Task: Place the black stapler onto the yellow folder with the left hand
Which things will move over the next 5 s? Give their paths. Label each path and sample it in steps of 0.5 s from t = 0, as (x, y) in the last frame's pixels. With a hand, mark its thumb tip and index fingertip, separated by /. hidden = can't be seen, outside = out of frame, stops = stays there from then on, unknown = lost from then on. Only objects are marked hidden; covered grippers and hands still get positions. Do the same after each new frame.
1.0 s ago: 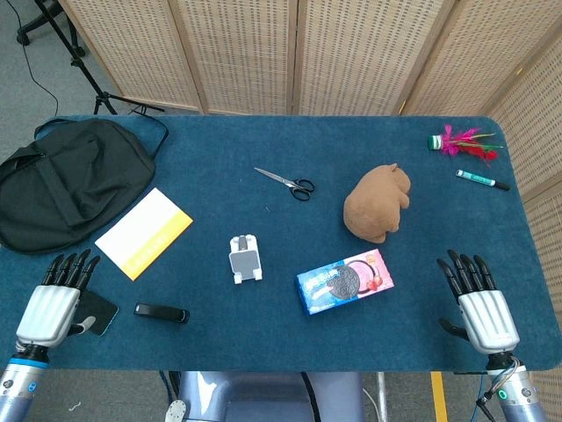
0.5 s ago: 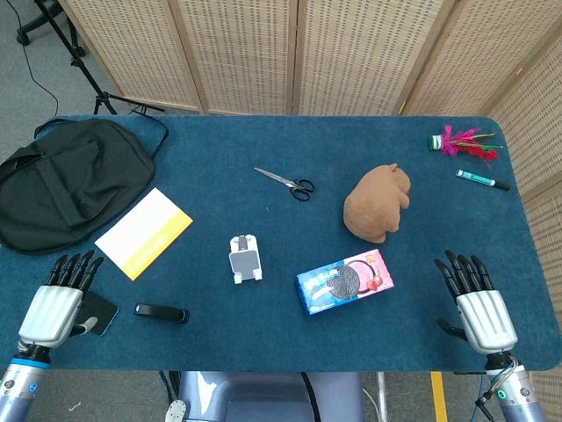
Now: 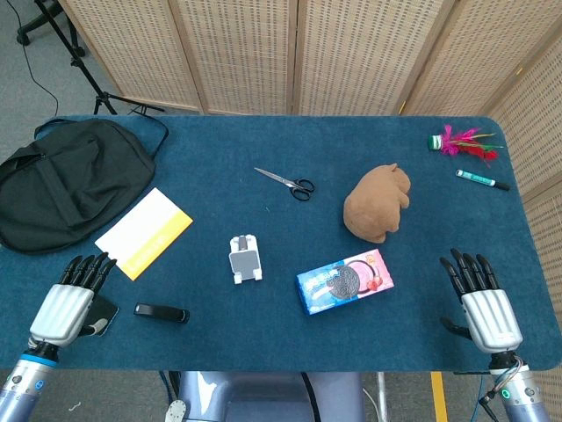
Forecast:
black stapler: (162, 313) (162, 313) (162, 313) (162, 313) (162, 313) (162, 313) (161, 313) (159, 306) (150, 282) (137, 257) (127, 237)
left robot hand: (105, 322)/(115, 260) (135, 319)/(155, 261) (149, 331)/(175, 274) (158, 333)/(184, 278) (162, 328)/(182, 289) (165, 324)/(178, 300) (165, 321)/(174, 306) (164, 314)/(171, 300) (156, 292)/(162, 277) (143, 267)/(149, 251) (133, 249)/(138, 232)

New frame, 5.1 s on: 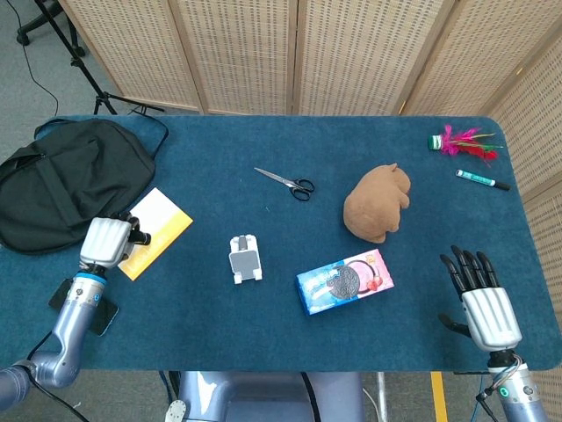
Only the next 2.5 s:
left robot hand: (131, 246)/(136, 229) (128, 242)/(133, 223) (134, 241)/(139, 223) (138, 240)/(143, 216) (142, 244)/(146, 207) (140, 253)/(138, 200)

